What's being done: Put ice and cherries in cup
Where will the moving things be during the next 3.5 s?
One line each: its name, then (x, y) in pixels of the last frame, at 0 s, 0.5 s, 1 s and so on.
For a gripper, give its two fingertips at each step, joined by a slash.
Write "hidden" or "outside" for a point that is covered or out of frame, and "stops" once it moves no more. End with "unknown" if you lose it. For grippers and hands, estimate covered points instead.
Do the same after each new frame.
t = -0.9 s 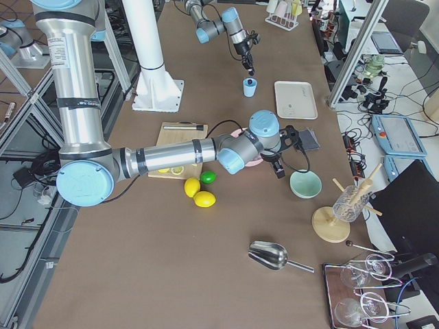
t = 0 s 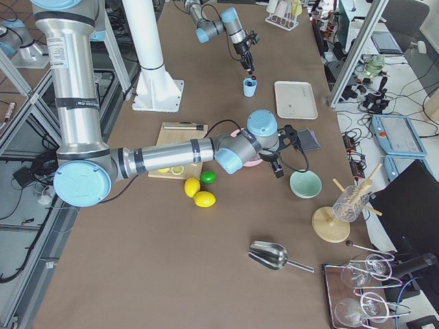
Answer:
robot's left gripper: (252, 71)/(251, 74) (259, 58)/(255, 65) (271, 31)/(269, 37) (273, 2)/(273, 6) outside outside outside outside
robot's right gripper: (268, 155)/(278, 174) (268, 154)/(278, 173) (270, 156)/(280, 174) (276, 154)/(285, 172) (280, 150)/(290, 168) (280, 154)/(291, 172) stops

